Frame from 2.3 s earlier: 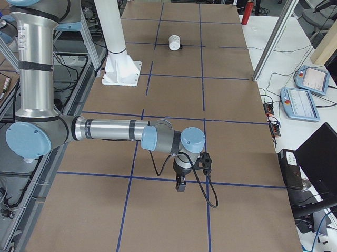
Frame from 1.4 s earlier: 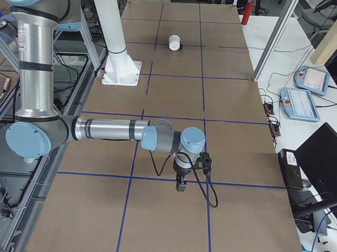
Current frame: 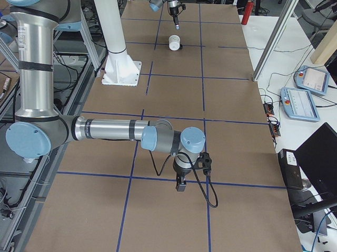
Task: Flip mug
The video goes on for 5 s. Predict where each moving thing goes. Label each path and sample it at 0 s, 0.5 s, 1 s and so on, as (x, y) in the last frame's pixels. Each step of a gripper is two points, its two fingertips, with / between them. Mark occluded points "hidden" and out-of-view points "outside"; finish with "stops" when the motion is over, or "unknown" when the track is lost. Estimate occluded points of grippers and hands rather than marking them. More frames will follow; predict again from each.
white mug: (175, 43) (175, 43) (175, 43) (175, 43) (175, 43) (175, 43) (175, 44) (184, 50) (191, 57) (186, 62) (186, 63)
left gripper: (178, 29)/(177, 28) (174, 30)/(176, 28) (174, 32)/(176, 31) (174, 35)/(177, 34) (174, 37)/(175, 37) (174, 39)/(174, 39) (175, 40)/(174, 40) (186, 49)/(184, 47) (194, 57)/(193, 55) (189, 65)/(188, 62) (187, 66)/(188, 64)

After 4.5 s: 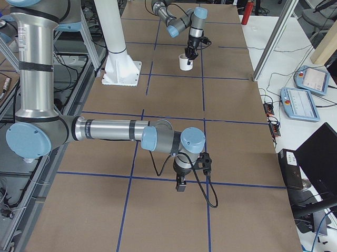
white mug: (186, 62) (186, 63) (185, 66) (184, 68) (183, 70) stops
left gripper: (189, 65)/(188, 62) (187, 66)/(188, 64) (186, 70)/(187, 67) (185, 71)/(186, 68) (186, 70)/(187, 66) (187, 65)/(188, 62) (189, 43)/(190, 40) (191, 20)/(192, 18) (193, 7)/(193, 5) outside outside

